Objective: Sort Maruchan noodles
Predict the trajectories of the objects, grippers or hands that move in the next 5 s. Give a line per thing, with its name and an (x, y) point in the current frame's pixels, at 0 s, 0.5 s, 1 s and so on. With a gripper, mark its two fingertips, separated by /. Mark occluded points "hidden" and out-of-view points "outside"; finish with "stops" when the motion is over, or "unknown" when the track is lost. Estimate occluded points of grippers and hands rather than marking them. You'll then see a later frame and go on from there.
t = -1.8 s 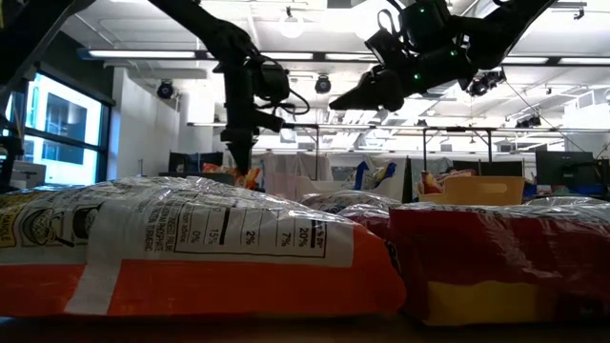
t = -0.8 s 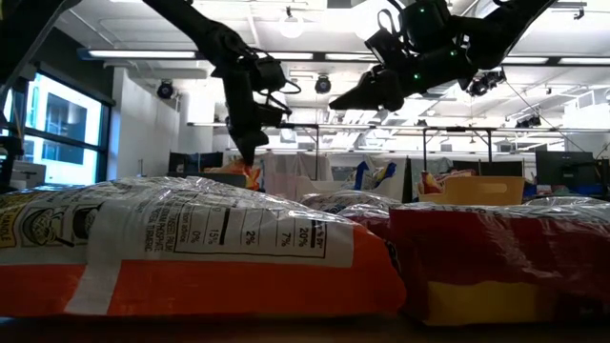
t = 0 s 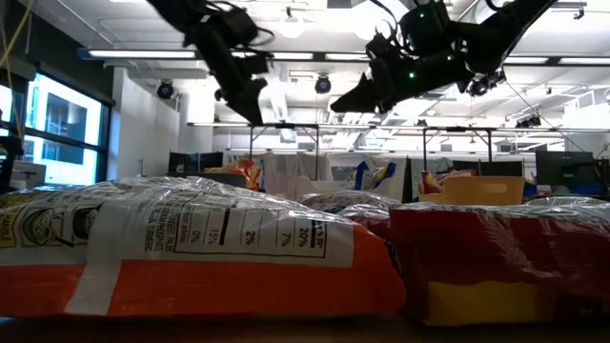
orange Maruchan noodle packet: (231, 179) (231, 179) (232, 177) (233, 173) (234, 174) (234, 178) (233, 181) (230, 184) (228, 175) (223, 163) (228, 176)
robot's left gripper: (256, 123)/(259, 124) (232, 147)/(236, 146) (236, 164)/(243, 164) (240, 161)/(241, 161) (235, 138)/(235, 138) (223, 143)/(225, 145) (233, 163)/(243, 162) (230, 171)/(234, 171) (229, 154)/(229, 155) (232, 133)/(232, 133) (242, 155)/(242, 155)

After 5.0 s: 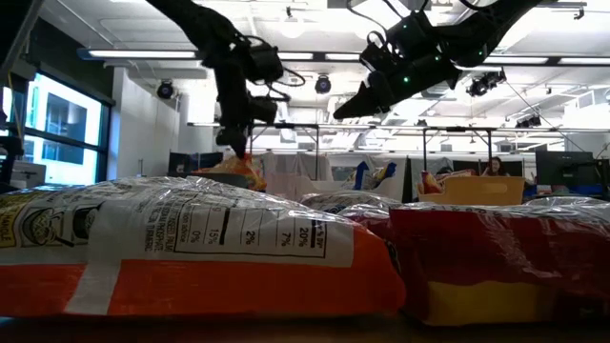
orange Maruchan noodle packet: (228, 176) (229, 176) (232, 175) (240, 167) (234, 172) (225, 180) (217, 186) (217, 187) (217, 187) (218, 181) (220, 171)
robot's left gripper: (242, 155)/(242, 155) (243, 156)/(242, 157) (237, 150)/(237, 150) (251, 132)/(251, 132) (262, 126)/(262, 126) (254, 128)/(254, 128) (229, 149)/(229, 149) (238, 173)/(235, 176) (234, 183)/(229, 186) (220, 187)/(219, 188) (229, 150)/(229, 150)
robot's right gripper: (334, 116)/(334, 117) (334, 116)/(334, 117) (333, 114)/(334, 116) (294, 123)/(296, 128) (263, 130)/(270, 139) (264, 143)/(271, 149) (297, 151)/(298, 154) (332, 146)/(332, 146) (338, 134)/(338, 134) (337, 133)/(337, 133) (324, 125)/(324, 125)

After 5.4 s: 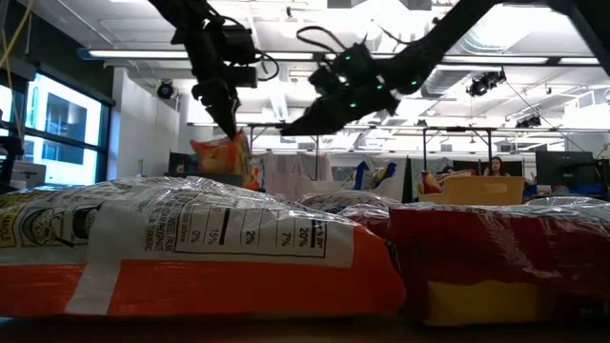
orange Maruchan noodle packet: (221, 162) (226, 155) (233, 153) (239, 138) (238, 151) (238, 150) (238, 150) (238, 148) (237, 139) (231, 124) (220, 109)
robot's left gripper: (235, 139)/(235, 139) (242, 127)/(242, 127) (242, 107)/(242, 107) (229, 100)/(229, 100) (204, 105)/(205, 106) (224, 117)/(229, 118) (242, 120)/(248, 127) (243, 131)/(243, 131) (240, 132)/(240, 132) (228, 96)/(228, 96) (221, 84)/(221, 84)
robot's right gripper: (281, 131)/(279, 131) (248, 143)/(246, 143) (240, 143)/(239, 142) (246, 127)/(246, 127) (245, 141)/(245, 141) (245, 138)/(245, 138) (244, 137)/(244, 137) (244, 138)/(244, 137) (266, 129)/(267, 128) (281, 119)/(279, 124) (251, 98)/(249, 103)

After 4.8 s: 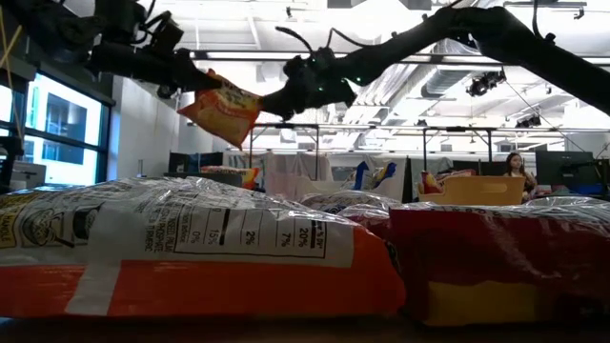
orange Maruchan noodle packet: (222, 110) (219, 111) (223, 120) (226, 139) (226, 154) (227, 160) (226, 165) (225, 169) (224, 171) (219, 183) (219, 186)
robot's left gripper: (222, 84)/(222, 84) (218, 85)/(218, 85) (212, 101)/(212, 101) (213, 129)/(213, 129) (208, 141)/(208, 141) (207, 148)/(207, 148) (206, 150)/(206, 150) (202, 153)/(206, 154) (200, 147)/(205, 148) (200, 154)/(207, 156) (201, 144)/(208, 147)
robot's right gripper: (259, 99)/(256, 105) (250, 101)/(250, 102) (251, 104)/(250, 104) (254, 117)/(254, 117) (252, 137)/(252, 137) (251, 145)/(251, 145) (250, 149)/(250, 149) (252, 157)/(252, 157) (249, 162)/(250, 163) (251, 163)/(251, 163) (254, 153)/(255, 153)

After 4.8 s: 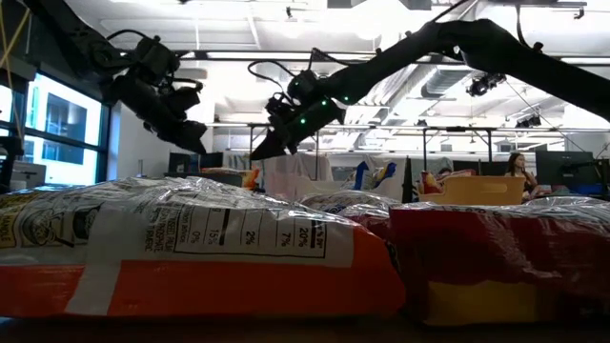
red Maruchan noodle packet: (564, 215) (564, 215) (564, 215) (564, 215) (564, 215) (564, 215) (564, 215) (564, 215) (559, 216) (486, 197) (454, 214)
robot's left gripper: (197, 148)/(205, 151) (205, 145)/(209, 146) (214, 144)/(216, 144) (219, 146)/(219, 145) (237, 138)/(237, 138) (246, 119)/(246, 119) (253, 96)/(253, 96) (253, 126)/(253, 126) (259, 135)/(259, 135) (262, 139)/(262, 139) (258, 140)/(258, 140)
robot's right gripper: (251, 156)/(252, 157) (262, 163)/(263, 164) (259, 158)/(261, 161) (291, 153)/(292, 153) (356, 104)/(356, 104) (394, 110)/(394, 110) (432, 102)/(432, 102) (518, 185)/(521, 179) (536, 225)/(543, 213) (470, 182)/(470, 182) (432, 124)/(433, 125)

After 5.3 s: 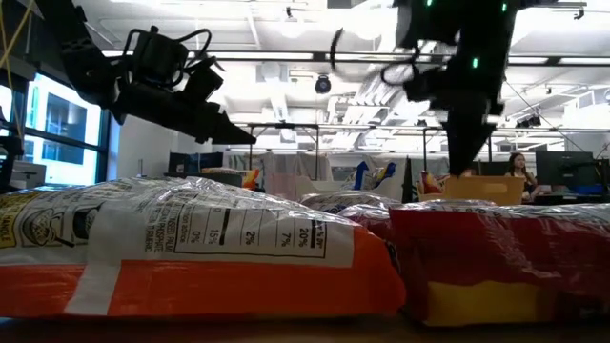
red Maruchan noodle packet: (454, 214) (438, 214) (422, 214) (419, 213) (418, 213) (409, 206) (401, 204) (396, 211) (398, 211) (392, 206) (385, 200)
robot's left gripper: (256, 141)/(256, 141) (259, 135)/(259, 135) (260, 135)/(260, 135) (275, 131)/(274, 131) (287, 150)/(287, 151) (289, 150)/(289, 151) (291, 150)/(290, 151) (324, 188)/(319, 193) (359, 212)/(358, 217) (360, 215)/(360, 215) (358, 190)/(358, 190)
robot's right gripper: (455, 174)/(460, 171) (458, 220)/(459, 211) (422, 172)/(422, 172) (402, 136)/(402, 137) (425, 213)/(431, 205) (426, 214)/(426, 213) (398, 186)/(398, 186) (393, 184)/(393, 184) (394, 161)/(394, 161) (391, 150)/(391, 150) (470, 184)/(469, 182)

